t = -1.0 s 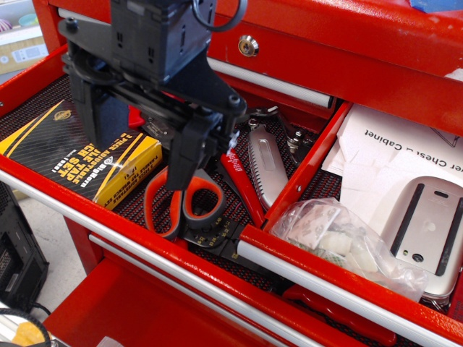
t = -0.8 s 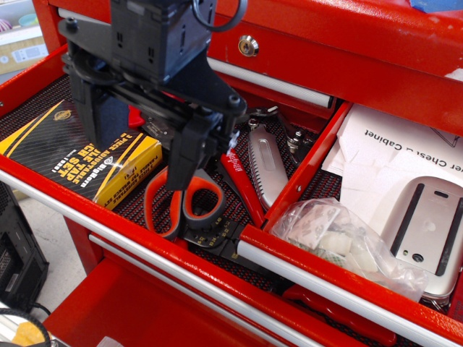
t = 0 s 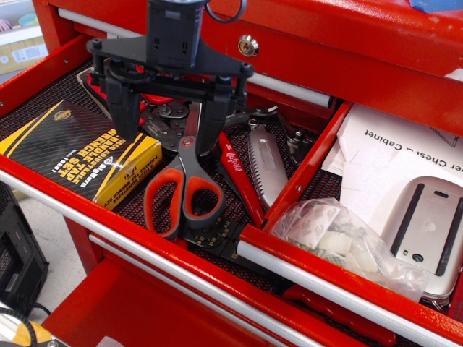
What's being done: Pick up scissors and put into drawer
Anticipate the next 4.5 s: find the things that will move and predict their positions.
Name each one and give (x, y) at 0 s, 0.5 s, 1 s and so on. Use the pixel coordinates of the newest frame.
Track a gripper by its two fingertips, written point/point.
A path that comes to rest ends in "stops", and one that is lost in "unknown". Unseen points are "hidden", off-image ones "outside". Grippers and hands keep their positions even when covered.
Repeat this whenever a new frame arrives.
scissors with orange and gray handles: (185, 181) (185, 181) (185, 181) (187, 177) (182, 178) (176, 177) (157, 165) (127, 156) (137, 147) (287, 184)
black parallel gripper: (129, 140)/(204, 153) (140, 155)/(204, 163) (159, 162)/(212, 171) (166, 157)/(207, 160) (166, 157)/(196, 160) (163, 164)/(184, 168) (142, 163)/(158, 169) (113, 151)/(131, 156) (122, 134)/(149, 140) (269, 166)/(305, 174)

